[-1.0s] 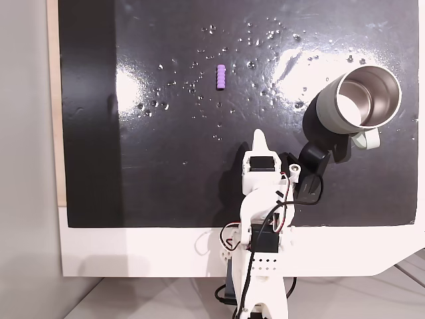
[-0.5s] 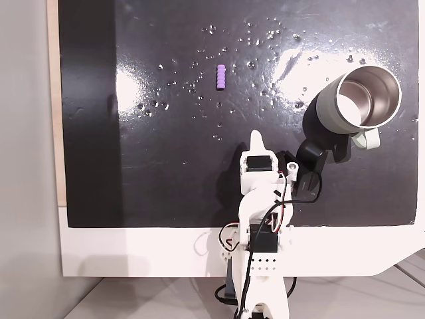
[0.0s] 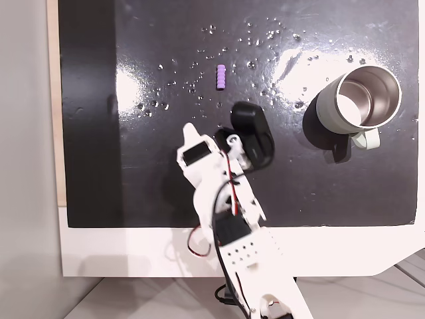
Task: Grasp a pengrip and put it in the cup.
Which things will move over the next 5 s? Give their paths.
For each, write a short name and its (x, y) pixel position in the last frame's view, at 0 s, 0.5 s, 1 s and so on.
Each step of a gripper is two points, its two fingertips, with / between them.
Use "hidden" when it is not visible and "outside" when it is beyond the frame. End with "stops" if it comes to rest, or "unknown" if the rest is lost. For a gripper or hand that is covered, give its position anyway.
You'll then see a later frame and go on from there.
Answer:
gripper: (193, 127)/(193, 127) (172, 114)/(172, 113) (190, 93)/(190, 93) (202, 73)/(202, 72) (212, 68)/(211, 68) (242, 69)/(229, 63) (237, 83)/(216, 75) (232, 83)/(232, 83) (266, 86)/(265, 85) (268, 136)/(267, 136) (354, 134)/(354, 134)

